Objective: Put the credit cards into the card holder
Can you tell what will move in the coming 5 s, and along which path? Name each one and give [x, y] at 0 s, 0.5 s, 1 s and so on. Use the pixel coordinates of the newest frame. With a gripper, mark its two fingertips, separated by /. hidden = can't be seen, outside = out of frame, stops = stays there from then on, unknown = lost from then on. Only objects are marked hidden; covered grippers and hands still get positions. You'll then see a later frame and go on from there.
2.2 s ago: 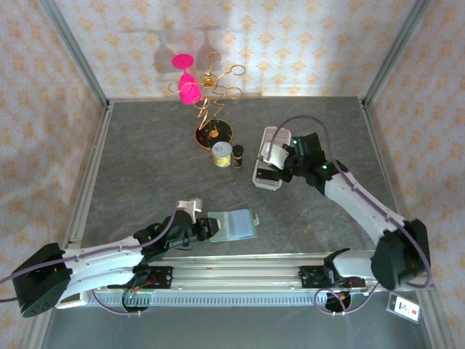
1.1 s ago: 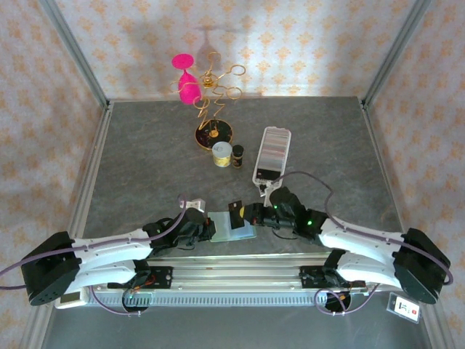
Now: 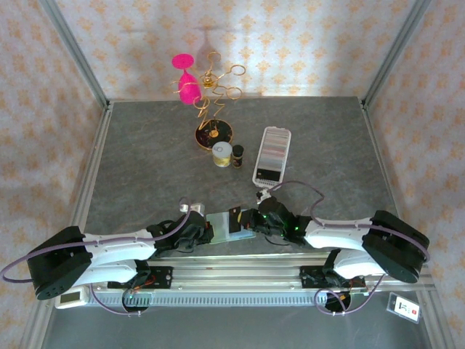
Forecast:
black credit card: [235, 220] [234, 222] [232, 225] [231, 225] [229, 225] [227, 226] [224, 227] [222, 228] [222, 228] [220, 228] [217, 228]
robot's right gripper: [240, 217]/[240, 217] [239, 220]/[239, 220] [238, 223]/[238, 223] [236, 222]/[236, 222] [234, 223]/[234, 223] [232, 223]/[234, 224] [231, 222]/[235, 223] [224, 224]/[228, 224] [233, 223]/[233, 223] [228, 224]/[228, 224] [227, 222]/[230, 222]

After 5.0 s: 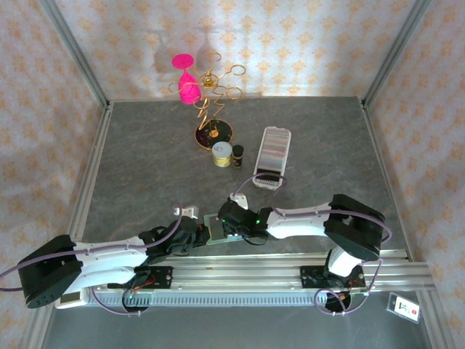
robot's left gripper: [209, 231]/[209, 231] [209, 231]/[209, 231] [209, 231]/[209, 231] [205, 231]/[210, 230] [197, 230]/[203, 228] [189, 226]/[195, 223] [178, 220]/[185, 215] [190, 228]/[200, 224] [197, 225]/[206, 221] [198, 229]/[204, 226] [199, 229]/[203, 227]
robot's right gripper: [227, 222]/[230, 222] [233, 225]/[242, 225] [227, 226]/[238, 226] [216, 226]/[227, 226] [210, 224]/[219, 225] [205, 225]/[213, 226] [191, 217]/[200, 217] [227, 220]/[241, 220] [229, 225]/[244, 225] [220, 226]/[234, 226] [211, 225]/[224, 226]

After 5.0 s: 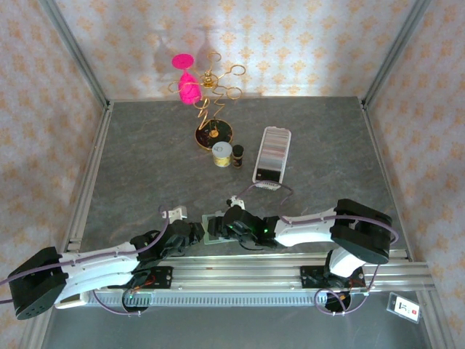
robot's right gripper: [210, 225]/[223, 226] [205, 226]/[218, 227] [198, 223]/[209, 225] [190, 220]/[201, 221] [223, 220]/[237, 220] [231, 227]/[245, 227] [230, 228]/[243, 228] [225, 228]/[239, 228] [222, 226]/[237, 226] [203, 226]/[216, 226] [205, 210]/[218, 209]

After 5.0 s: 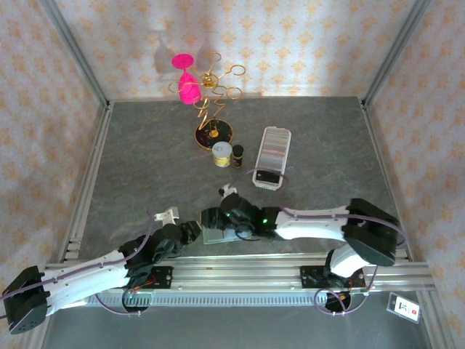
black credit card: [267, 174] [267, 174] [267, 174] hidden hidden hidden hidden hidden hidden [267, 172] [263, 155]
robot's left gripper: [194, 228]/[199, 225] [197, 221]/[201, 219] [199, 218]/[203, 217] [199, 222]/[204, 220] [199, 223]/[204, 221] [199, 226]/[204, 224] [199, 227]/[204, 225] [201, 226]/[205, 224] stops
robot's right gripper: [203, 216]/[216, 215] [230, 176]/[242, 160] [264, 179]/[267, 163] [266, 175]/[268, 159] [266, 172]/[267, 161] [267, 170]/[267, 164] [267, 169]/[267, 165] [268, 167]/[268, 166] [269, 167]/[269, 167] [269, 163]/[269, 163] [269, 151]/[269, 151]

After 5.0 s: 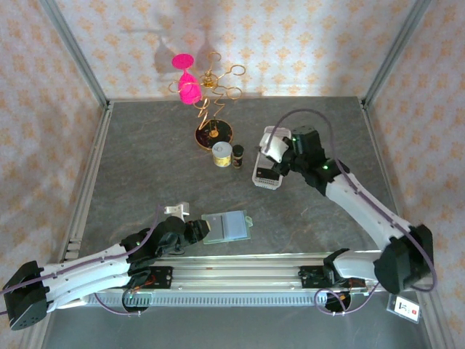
black credit card: [263, 155] [248, 192] [235, 222] [232, 220] [229, 220] [229, 220] [228, 223] [227, 227] [225, 228] [222, 228] [220, 228]
robot's right gripper: [269, 152]/[269, 152] [257, 196]/[257, 196] [240, 217]/[240, 217] [236, 217]/[236, 217] [234, 217]/[234, 217] [235, 217]/[235, 217] [234, 221]/[234, 221] [232, 224]/[232, 224] [229, 224]/[229, 224] [225, 222]/[230, 223] [220, 222]/[227, 223]

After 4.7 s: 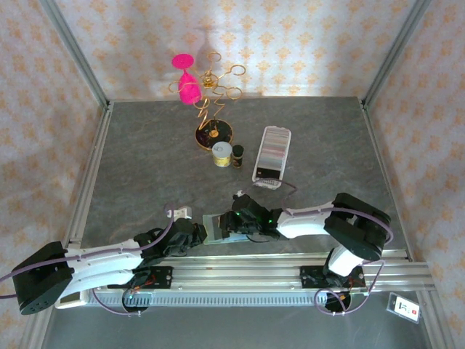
robot's right gripper: [221, 222]/[226, 223] [223, 223]/[227, 223] [218, 224]/[223, 224] [219, 221]/[230, 220] [229, 220]/[241, 219] [230, 224]/[243, 224] [220, 225]/[234, 224] [214, 225]/[226, 225] [206, 223]/[216, 224] [198, 215]/[208, 216] [236, 168]/[249, 159]

